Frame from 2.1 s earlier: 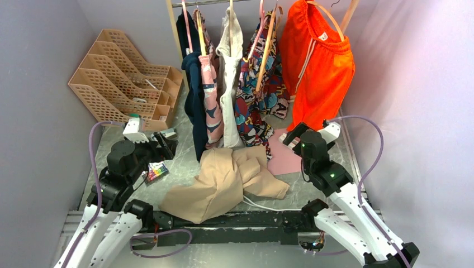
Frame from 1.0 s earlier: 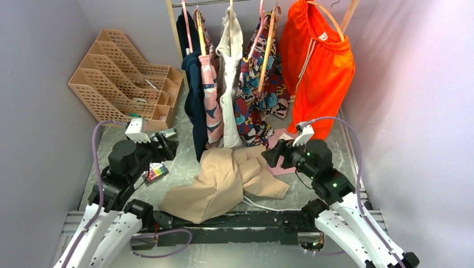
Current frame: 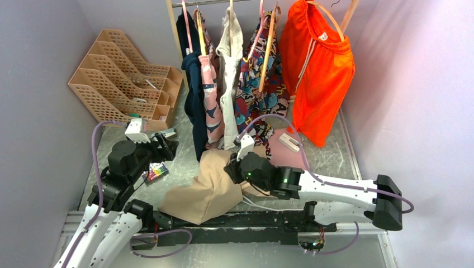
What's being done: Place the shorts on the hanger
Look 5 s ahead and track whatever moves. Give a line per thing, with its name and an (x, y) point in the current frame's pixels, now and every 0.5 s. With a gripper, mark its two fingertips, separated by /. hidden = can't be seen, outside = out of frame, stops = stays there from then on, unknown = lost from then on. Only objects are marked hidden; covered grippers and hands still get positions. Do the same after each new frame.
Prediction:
beige drawstring shorts: (224, 185) (218, 196) (216, 201) (216, 200) (212, 186) (219, 199) (219, 200) (220, 201) (222, 205) stops
robot's left gripper: (159, 142)/(177, 142) (159, 142)/(177, 142) (160, 142)/(177, 142) (159, 142)/(177, 142) (144, 142)/(162, 140) (145, 142)/(163, 139) (147, 142)/(166, 139) stops
robot's right gripper: (225, 168)/(225, 168) (224, 212)/(225, 209) (207, 189)/(219, 177) (211, 183)/(212, 183) (211, 165)/(211, 165) (230, 197)/(240, 182) (202, 190)/(214, 178) (207, 148)/(207, 148) (223, 212)/(225, 200) (211, 195)/(220, 185) (222, 180)/(237, 173)

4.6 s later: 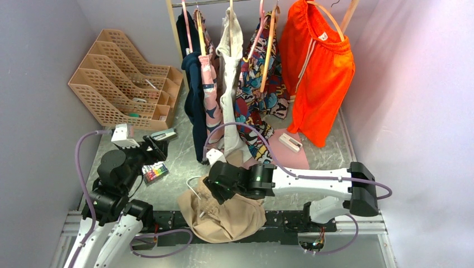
robot's left gripper: (148, 142)/(167, 139) (150, 141)/(168, 139) (150, 141)/(168, 139) (150, 141)/(168, 139) (148, 132)/(166, 131) (161, 143)/(177, 141) (170, 151)/(185, 148) stops
robot's right gripper: (214, 194)/(224, 184) (222, 182)/(237, 176) (226, 185)/(229, 183) (222, 165)/(222, 165) (237, 165)/(237, 164) (240, 196)/(246, 189) (233, 204)/(245, 191) (214, 233)/(227, 212) (213, 226)/(228, 206) (215, 241)/(225, 219) (233, 215)/(233, 214)

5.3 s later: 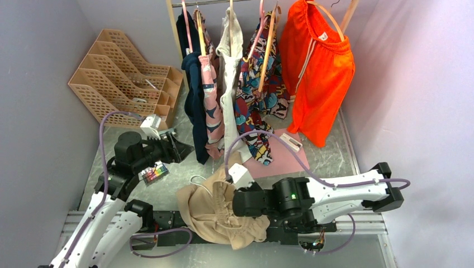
beige drawstring shorts: (224, 205) (226, 205) (225, 205) (223, 203) (218, 197) (208, 184) (210, 186) (210, 186) (197, 161) (191, 126) (189, 118)
robot's left gripper: (181, 146)/(193, 148) (213, 171)/(224, 181) (216, 171)/(227, 181) (226, 181)/(228, 183) (195, 139)/(195, 139) (176, 154)/(176, 154) (185, 158)/(185, 158) (183, 157)/(183, 157) (162, 118)/(162, 118) (138, 93)/(139, 93) (119, 75)/(119, 75)
robot's right gripper: (246, 203)/(246, 202) (256, 200)/(256, 200) (254, 201)/(254, 200) (249, 201)/(249, 201) (229, 172)/(230, 171) (224, 170)/(237, 165) (220, 180)/(236, 174) (217, 179)/(226, 176) (223, 125)/(223, 125) (242, 95)/(242, 95) (256, 68)/(257, 68)

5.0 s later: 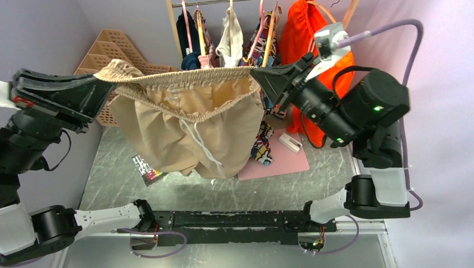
beige drawstring shorts: (189, 118) (204, 138) (192, 98) (194, 132) (186, 136) (196, 155) (205, 163) (213, 167) (213, 170) stops
robot's left gripper: (118, 73)/(118, 73) (137, 96)/(137, 96) (106, 60)/(106, 60) (139, 99)/(139, 99) (77, 97)/(77, 97) (156, 103)/(157, 103) (162, 92)/(162, 92) (185, 143)/(186, 143) (185, 143)/(185, 143) (191, 163)/(191, 163) (194, 165)/(194, 165)
robot's right gripper: (255, 68)/(256, 68) (259, 74)/(260, 74) (273, 56)/(273, 56) (235, 99)/(235, 99) (286, 69)/(286, 69) (237, 94)/(237, 94) (262, 79)/(262, 79) (245, 137)/(245, 137) (241, 137)/(241, 137) (242, 157)/(242, 157) (249, 160)/(250, 160)

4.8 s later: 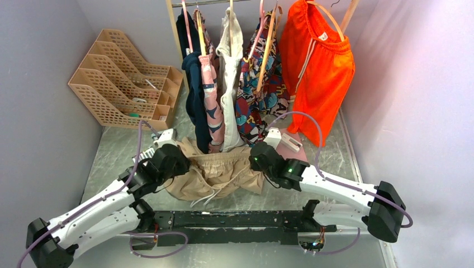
peach plastic hanger: (268, 48) (268, 48) (268, 48) (268, 48) (268, 48) (268, 48) (269, 48) (276, 48) (279, 46) (283, 46) (290, 46)
robot's left gripper: (189, 162)/(190, 162) (198, 170)/(200, 170) (189, 172)/(206, 169) (177, 155)/(197, 152) (170, 159)/(190, 158) (168, 154)/(188, 156) stops
robot's right gripper: (251, 157)/(251, 157) (248, 167)/(248, 167) (242, 166)/(255, 167) (242, 131)/(263, 128) (253, 59)/(278, 63) (261, 53)/(280, 57) (262, 55)/(277, 58) (280, 52)/(294, 55) (276, 53)/(286, 55) (281, 50)/(284, 51) (289, 51)/(292, 51)

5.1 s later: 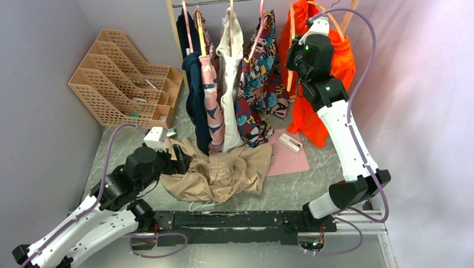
peach plastic hanger: (292, 47) (292, 45) (294, 45) (291, 44) (290, 44) (293, 43) (295, 43) (293, 44) (291, 44) (291, 46) (300, 64)
robot's right gripper: (289, 52)/(292, 52) (283, 34)/(300, 36) (287, 30)/(302, 33) (288, 27)/(298, 28) (285, 28)/(297, 29) (286, 23)/(293, 24) (288, 23)/(290, 23) (287, 24)/(290, 24) (286, 25)/(288, 25) (286, 26)/(288, 26) (294, 45)/(296, 46)

